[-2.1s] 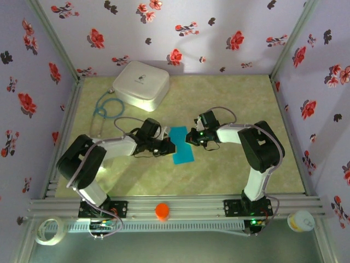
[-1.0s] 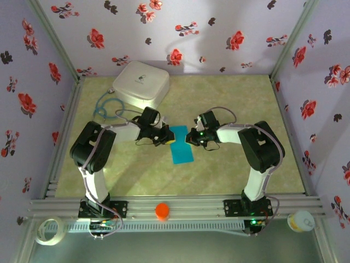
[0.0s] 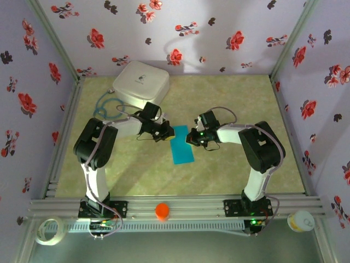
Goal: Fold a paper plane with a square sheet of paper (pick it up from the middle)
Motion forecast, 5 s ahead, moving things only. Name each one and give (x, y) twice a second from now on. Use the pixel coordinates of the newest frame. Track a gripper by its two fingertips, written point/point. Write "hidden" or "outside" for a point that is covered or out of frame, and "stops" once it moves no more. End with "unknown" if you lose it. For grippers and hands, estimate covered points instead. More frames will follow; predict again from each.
robot's left gripper: (175, 136)/(175, 136) (174, 137)/(174, 137) (175, 138)/(175, 138) (178, 130)/(178, 130) (176, 134)/(176, 133) (176, 134)/(176, 134) (176, 134)/(176, 133) (176, 134)/(176, 133) (176, 134)/(176, 133) (176, 134)/(177, 133) (176, 133)/(180, 131)
robot's right gripper: (187, 142)/(188, 142) (188, 142)/(188, 142) (192, 141)/(197, 144) (197, 154)/(203, 158) (194, 156)/(200, 160) (190, 156)/(196, 160) (188, 152)/(193, 157) (191, 156)/(197, 161) (188, 152)/(193, 156) (187, 146)/(191, 149) (189, 146)/(189, 146)

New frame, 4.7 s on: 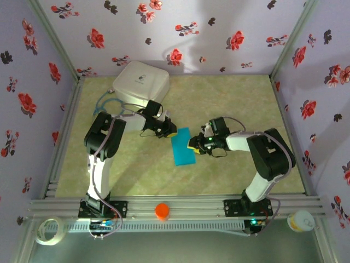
robot's left gripper: (176, 134)/(178, 133) (177, 128)/(181, 126) (179, 140)/(184, 142) (187, 148)/(193, 157) (187, 149)/(193, 159) (189, 149)/(192, 155) (190, 151)/(190, 151) (186, 148)/(186, 148) stops
robot's right gripper: (188, 146)/(191, 149) (190, 145)/(191, 145) (190, 143)/(191, 144) (190, 142)/(190, 142) (190, 142)/(190, 143) (190, 142)/(191, 143) (192, 140)/(196, 143) (203, 146)/(204, 147) (191, 155)/(191, 155) stops

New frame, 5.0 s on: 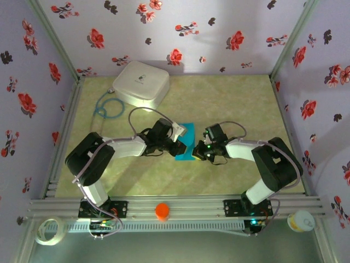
robot's left gripper: (186, 149)/(187, 149) (184, 147)/(188, 149) (184, 146)/(188, 149) (180, 144)/(185, 148) (183, 147)/(188, 153) (186, 147)/(188, 149) (187, 148)/(187, 148) (189, 145)/(189, 145) stops
robot's right gripper: (193, 155)/(194, 155) (188, 151)/(188, 152) (187, 151)/(187, 151) (188, 151)/(188, 151) (188, 150)/(188, 151) (188, 150)/(188, 150) (189, 151)/(189, 151) (189, 154)/(189, 154) (195, 154)/(195, 154) (195, 153)/(195, 153) (191, 147)/(192, 148)

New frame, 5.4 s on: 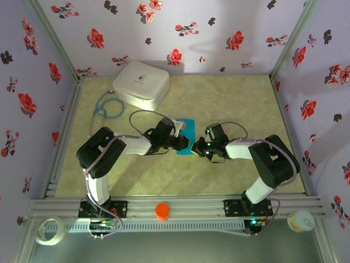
folded blue paper: (185, 137) (186, 137) (186, 138) (186, 139) (186, 139) (187, 140) (189, 143) stops
robot's left gripper: (189, 143)/(189, 143) (187, 141)/(187, 141) (184, 141)/(184, 141) (181, 143)/(181, 143) (182, 141)/(182, 141) (182, 143)/(182, 143) (184, 147)/(184, 147) stops

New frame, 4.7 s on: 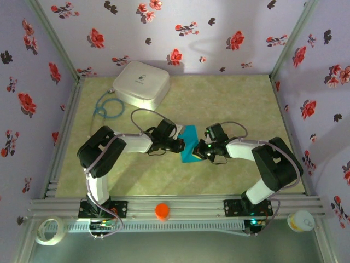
robot's right gripper: (194, 154)/(194, 154) (194, 154)/(194, 154) (195, 153)/(195, 153) (191, 145)/(191, 145) (188, 145)/(188, 146) (190, 149)/(190, 150) (193, 144)/(193, 144) (195, 145)/(196, 145) (197, 144)/(198, 144) (200, 141)/(201, 141) (199, 139)/(199, 140)

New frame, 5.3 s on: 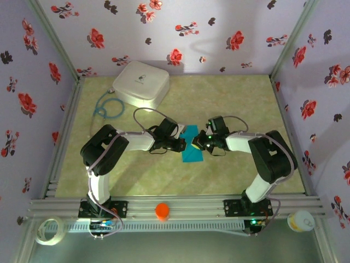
robot's left gripper: (185, 147)/(185, 147) (181, 145)/(185, 146) (190, 145)/(191, 145) (191, 155)/(191, 155) (188, 160)/(188, 160) (185, 162)/(185, 162) (190, 152)/(190, 152) (188, 156)/(188, 156) stops

